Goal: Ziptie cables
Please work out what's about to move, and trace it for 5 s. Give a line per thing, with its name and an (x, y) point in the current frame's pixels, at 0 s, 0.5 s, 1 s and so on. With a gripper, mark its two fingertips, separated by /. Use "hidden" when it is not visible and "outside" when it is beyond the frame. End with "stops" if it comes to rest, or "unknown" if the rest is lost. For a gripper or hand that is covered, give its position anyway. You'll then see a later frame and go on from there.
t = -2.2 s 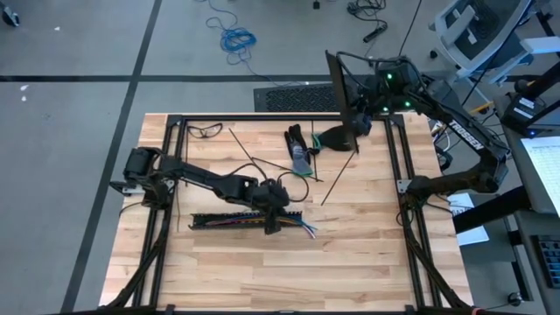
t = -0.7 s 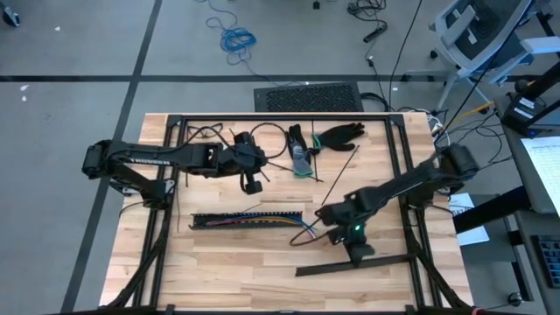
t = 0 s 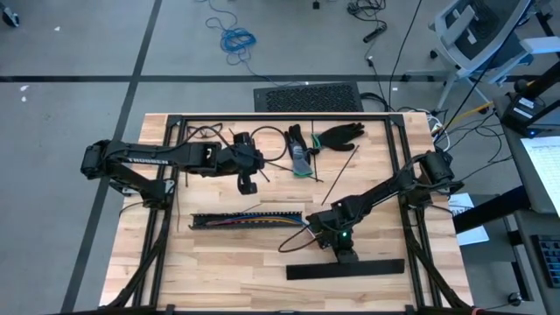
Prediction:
black flat duct cover: (346, 270) (345, 270) (345, 270) (345, 270) (345, 270) (345, 270) (346, 271) (346, 271) (345, 266) (344, 253) (338, 258)
robot's left gripper: (264, 162)/(264, 162) (264, 162)/(264, 162) (264, 163)/(264, 163) (274, 196)/(274, 196) (313, 245)/(313, 245) (309, 270)/(309, 270) (310, 277)/(310, 277) (309, 274)/(309, 274) (306, 268)/(306, 268) (308, 242)/(308, 242) (298, 257)/(298, 257)
robot's right gripper: (341, 267)/(340, 265) (339, 264)/(336, 257) (332, 254)/(331, 245) (340, 194)/(341, 192) (371, 157)/(371, 157) (376, 156)/(376, 156) stops

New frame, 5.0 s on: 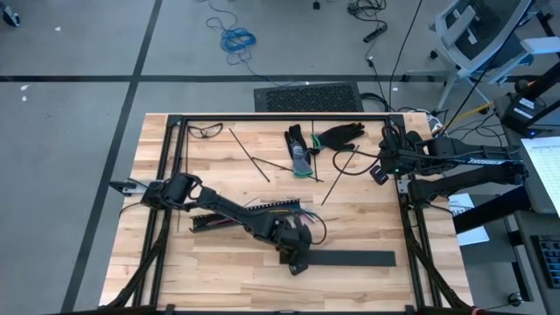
black flat duct cover: (338, 258) (335, 251) (334, 243) (340, 243) stops
robot's left gripper: (298, 257)/(298, 257) (296, 246)/(296, 246) (295, 238)/(295, 238) (297, 244)/(297, 244) (309, 237)/(309, 237) (311, 239)/(312, 240) (303, 206)/(305, 216) (238, 149)/(243, 160) (229, 146)/(233, 157) stops
robot's right gripper: (380, 154)/(380, 154) (379, 154)/(379, 154) (378, 153)/(378, 153) (376, 153)/(376, 153) (375, 153)/(375, 153) (375, 153)/(375, 153) (341, 209)/(341, 204) (319, 261)/(319, 245) (304, 249)/(305, 228) (299, 245)/(302, 225) (299, 251)/(303, 231)

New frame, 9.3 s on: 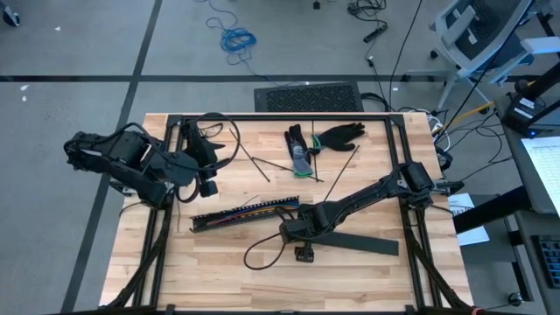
robot's left gripper: (225, 147)/(229, 158) (225, 147)/(229, 158) (225, 147)/(229, 158) (225, 147)/(229, 158) (225, 147)/(229, 158) (225, 147)/(229, 158) (225, 147)/(228, 158) (233, 173)/(236, 183) (246, 186)/(248, 195) (272, 187)/(274, 195) (275, 194)/(277, 201)
robot's right gripper: (299, 249)/(301, 228) (300, 241)/(304, 221) (303, 242)/(308, 223) (303, 240)/(307, 226) (301, 243)/(304, 230) (301, 244)/(304, 231) (301, 243)/(304, 230) (302, 242)/(304, 228) (307, 239)/(308, 225) (314, 238)/(315, 224) (320, 226)/(323, 211)

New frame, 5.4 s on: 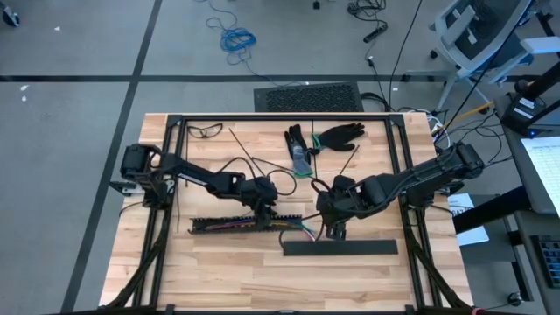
black flat duct cover: (340, 248) (340, 248) (340, 249) (340, 250) (340, 250) (340, 250) (341, 252) (341, 252) (340, 251) (340, 240) (339, 232)
robot's left gripper: (275, 206)/(276, 213) (274, 200)/(276, 208) (284, 184)/(285, 193) (265, 165)/(267, 174) (260, 165)/(263, 174) (260, 165)/(263, 174) (259, 165)/(262, 173) (259, 164)/(262, 173) (259, 164)/(262, 173) (256, 162)/(259, 171) (249, 165)/(252, 174)
robot's right gripper: (325, 218)/(328, 203) (330, 249)/(331, 233) (322, 261)/(323, 246) (321, 265)/(322, 249) (322, 261)/(321, 240) (322, 261)/(322, 241) (323, 261)/(322, 247) (322, 261)/(322, 247) (321, 258)/(321, 244) (321, 246)/(322, 232) (319, 234)/(320, 221)

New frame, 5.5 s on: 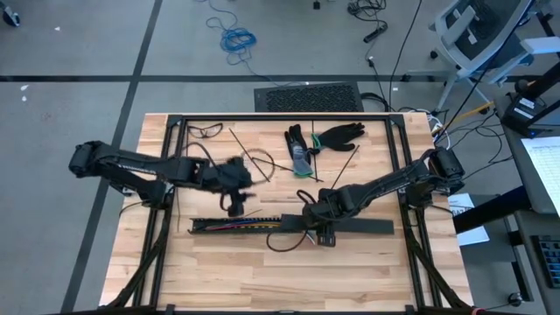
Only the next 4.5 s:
robot's left gripper: (255, 185)/(256, 194) (271, 208)/(271, 218) (281, 217)/(281, 226) (286, 212)/(287, 221) (285, 215)/(286, 224) (284, 215)/(285, 224) (284, 215)/(285, 224) (285, 212)/(287, 221) (288, 210)/(290, 219) (280, 206)/(282, 215)

